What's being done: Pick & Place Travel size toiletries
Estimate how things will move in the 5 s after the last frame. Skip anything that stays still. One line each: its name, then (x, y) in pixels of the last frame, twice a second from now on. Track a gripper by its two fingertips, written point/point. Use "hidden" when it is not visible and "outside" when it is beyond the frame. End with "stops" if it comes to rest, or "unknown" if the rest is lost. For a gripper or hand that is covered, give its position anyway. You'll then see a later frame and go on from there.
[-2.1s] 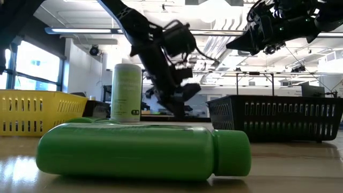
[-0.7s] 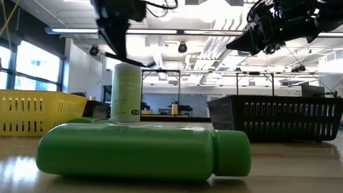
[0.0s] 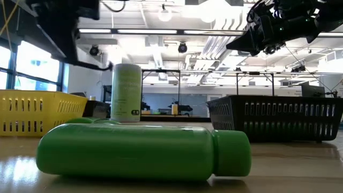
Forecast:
dark toothbrush: (82, 64) (37, 77) (36, 87) hidden hidden hidden hidden hidden hidden hidden hidden
robot's left gripper: (79, 64)/(78, 64) (29, 79)/(27, 77) (12, 84)/(8, 81) (13, 85)/(9, 81) (37, 75)/(32, 70) (80, 61)/(77, 58) (109, 62)/(109, 59) (120, 74)/(121, 72) (120, 77)/(122, 76) (134, 68)/(135, 67) (135, 64)/(136, 63)

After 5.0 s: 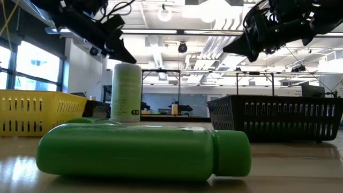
robot's left gripper: (135, 63)/(136, 63) (124, 59)/(125, 58) (117, 56)/(117, 55) (105, 51)/(105, 50) (98, 51)/(98, 51) (98, 52)/(98, 52) (97, 57)/(96, 56) (94, 64)/(94, 63) (94, 65)/(93, 64) (92, 69)/(92, 67) (95, 61)/(95, 60)
robot's right gripper: (222, 49)/(222, 49) (218, 36)/(218, 36) (217, 24)/(217, 24) (212, 15)/(212, 15) (184, 14)/(184, 14) (165, 10)/(165, 10) (142, 20)/(142, 20) (137, 13)/(137, 13) outside outside outside

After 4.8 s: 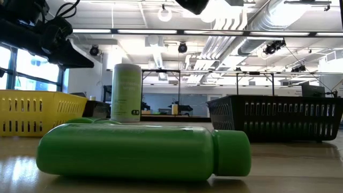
green travel-size bottle: (143, 152) (143, 152) (143, 152) (143, 152) (143, 152) (160, 160) (171, 166) stops
robot's left gripper: (93, 66)/(93, 65) (97, 57)/(96, 56) (97, 57)/(96, 56) (96, 60)/(96, 58) (94, 64)/(94, 62) stops
robot's right gripper: outside outside outside (114, 52)/(131, 85) (137, 84)/(148, 108) (125, 126)/(147, 143) (116, 115)/(141, 137) outside/(113, 76) outside outside outside

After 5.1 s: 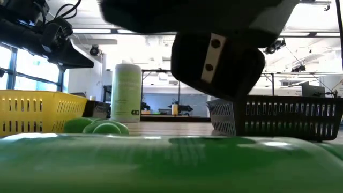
green travel-size bottle: (171, 167) (171, 167) (171, 167) (168, 164) (140, 160) (116, 152) (110, 147) stops
robot's right gripper: outside (150, 73)/(150, 75) (150, 80)/(151, 81) (162, 125)/(162, 126) (113, 175)/(114, 176) (99, 157)/(100, 158) (98, 126)/(98, 126) (134, 68)/(134, 68) (149, 76)/(149, 76) (149, 71)/(149, 71) (133, 59)/(142, 76)

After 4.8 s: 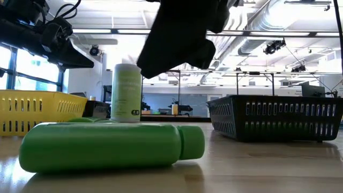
green travel-size bottle: (110, 146) (110, 146) (110, 146) (110, 146) (110, 146) (110, 146) (112, 146) (119, 144) (125, 142) (192, 96) (259, 50)
robot's right gripper: (139, 66)/(142, 72) (120, 41)/(139, 76) (121, 47)/(138, 86) (128, 123)/(143, 133) (126, 130)/(142, 138) (116, 158)/(137, 152) (127, 162)/(140, 155) (130, 160)/(140, 154) (138, 158)/(146, 154) (174, 3)/(175, 38) (262, 54)/(258, 61)

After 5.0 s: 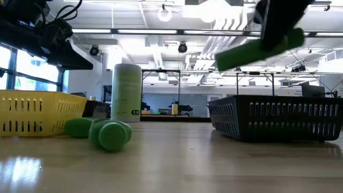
robot's right gripper: (262, 54)/(258, 61) (270, 76)/(269, 76) (275, 103)/(275, 99) (272, 101)/(272, 97) (236, 55)/(237, 58) (186, 45)/(186, 46) (153, 36)/(153, 36) (160, 56)/(160, 56) (164, 62)/(164, 62) (153, 42)/(153, 42) (144, 24)/(144, 24)

